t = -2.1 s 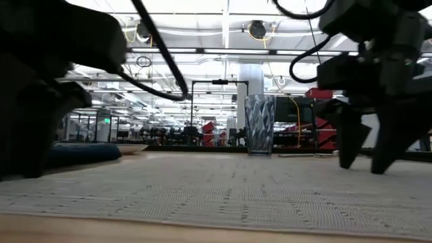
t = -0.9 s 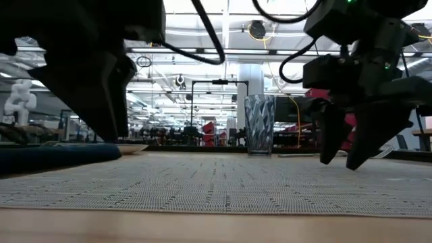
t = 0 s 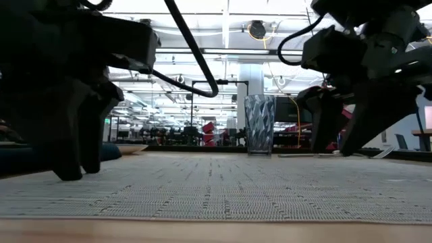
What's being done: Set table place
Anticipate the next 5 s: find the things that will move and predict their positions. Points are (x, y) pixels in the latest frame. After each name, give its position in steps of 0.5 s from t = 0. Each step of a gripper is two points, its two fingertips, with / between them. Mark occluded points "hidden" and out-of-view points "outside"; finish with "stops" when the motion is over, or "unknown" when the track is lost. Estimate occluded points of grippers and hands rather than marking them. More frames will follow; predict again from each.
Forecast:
blue and white plate: (112, 148) (112, 148) (112, 148) (112, 148) (112, 148) (112, 148) (112, 148) (113, 146) (113, 143) (117, 137) (127, 126)
robot's left gripper: (76, 189)/(50, 200) (120, 149)/(104, 156) (110, 89)/(104, 102) (116, 122)/(114, 133) (133, 134)/(138, 141) (128, 146)/(132, 154) (124, 148)/(128, 156) (124, 149)/(125, 154) (126, 145)/(126, 146) (122, 136)/(122, 136) (130, 127)/(130, 127)
robot's right gripper: (342, 156)/(317, 154) (327, 128)/(303, 131) (321, 57)/(290, 71) (329, 58)/(296, 72) (332, 58)/(298, 71) (331, 57)/(297, 71) (332, 56)/(298, 70) (332, 57)/(298, 71) (341, 53)/(304, 68) stops

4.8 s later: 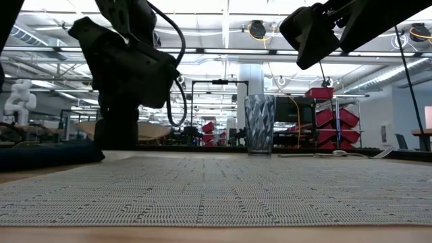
blue and white plate: (123, 131) (144, 116) (172, 110) (198, 122) (238, 128) (277, 133) (282, 151) (283, 163) (282, 163) (280, 162) (279, 162)
robot's left gripper: (129, 128)/(129, 128) (144, 112)/(144, 112) (157, 93)/(157, 93) (180, 117)/(180, 117) (237, 105)/(237, 105) (252, 118)/(252, 118) (256, 136)/(248, 146) (234, 127)/(224, 141) (164, 151)/(152, 163) (154, 172)/(144, 184) (176, 112)/(171, 118)
robot's right gripper: (341, 53)/(304, 69) (341, 54)/(304, 69) (346, 60)/(310, 74) (391, 24)/(349, 39) outside outside outside outside/(412, 1) outside outside outside

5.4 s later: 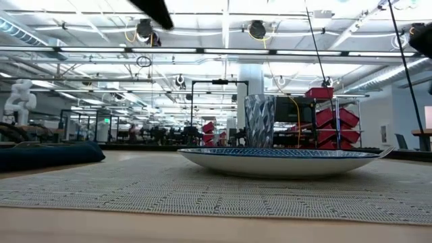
robot's left gripper: (172, 33)/(169, 29) outside outside outside outside outside outside (193, 18)/(196, 24) (207, 53)/(210, 56) (190, 88)/(191, 89) (178, 98)/(177, 99)
robot's right gripper: outside (364, 19)/(348, 25) outside outside outside (331, 5)/(330, 8) (336, 16)/(333, 18) (310, 44)/(311, 39) (285, 75)/(284, 66) (279, 75)/(276, 70) (293, 87)/(290, 85)

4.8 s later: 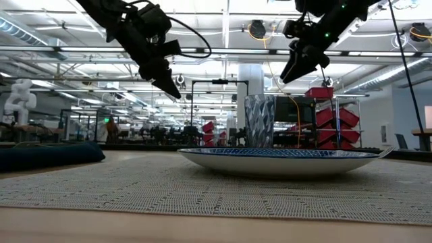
textured drinking glass: (260, 125) (260, 125) (260, 125) (260, 125) (260, 125) (260, 125) (259, 125) (259, 125) (244, 122) (229, 119) (223, 125)
robot's left gripper: (181, 96)/(180, 97) (177, 98)/(177, 99) (179, 100)/(178, 100) (167, 120)/(166, 120) (172, 118)/(171, 118) (182, 110)/(181, 110) (182, 110)/(181, 110) (183, 109)/(181, 109) (183, 109)/(182, 109) (185, 107)/(184, 107) (186, 106)/(184, 106)
robot's right gripper: (283, 84)/(281, 80) (321, 105)/(317, 104) (348, 136)/(347, 133) (348, 142)/(346, 138) (312, 125)/(308, 122) (280, 80)/(276, 79) (264, 97)/(260, 95) (262, 112)/(258, 111) (251, 101)/(251, 101) (235, 108)/(235, 108) (229, 113)/(229, 113)

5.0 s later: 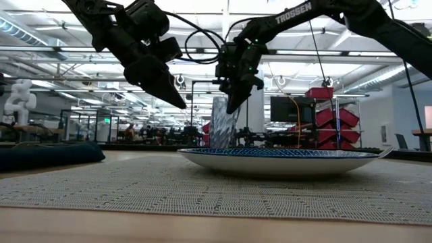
robot's left gripper: (186, 106)/(184, 106) (186, 106)/(184, 106) (184, 108)/(183, 108) (179, 118)/(178, 118) (181, 116)/(179, 117) (186, 111)/(184, 111) stops
robot's right gripper: (229, 113)/(229, 113) (226, 112)/(222, 112) (226, 84)/(222, 84) (280, 84)/(277, 86) (332, 129)/(330, 130) (352, 146)/(350, 147) (351, 152)/(349, 152) (350, 159)/(349, 159) (350, 156)/(349, 156) (352, 152)/(350, 152) (355, 158)/(354, 158)

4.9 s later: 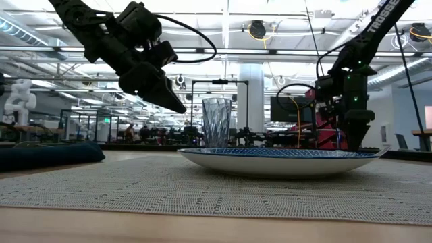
silver fork: (353, 154) (357, 154) (365, 151) (352, 136) (323, 132) (286, 130) (237, 131) (180, 130) (140, 127) (139, 126) (147, 125)
silver table knife: hidden hidden hidden (331, 130) (306, 126) (271, 120) (222, 122) (167, 121) (125, 116) (123, 115) (131, 116)
robot's left gripper: (186, 110)/(184, 111) (186, 110)/(184, 111) (186, 111)/(184, 111) (185, 112)/(183, 112) (172, 105)/(173, 107) (131, 74)/(132, 74) (120, 77)/(119, 73) (122, 86)/(121, 83) (121, 88)/(122, 86) (90, 100)/(89, 93) (34, 123)/(31, 118)
robot's right gripper: (354, 155)/(353, 155) (356, 160)/(356, 160) (364, 155)/(364, 155) (356, 142)/(356, 142) (320, 117)/(320, 117) (284, 130)/(284, 130) (233, 130)/(233, 130) (178, 129)/(178, 129) (129, 122)/(129, 122) (124, 121)/(124, 121) (138, 128)/(138, 128)

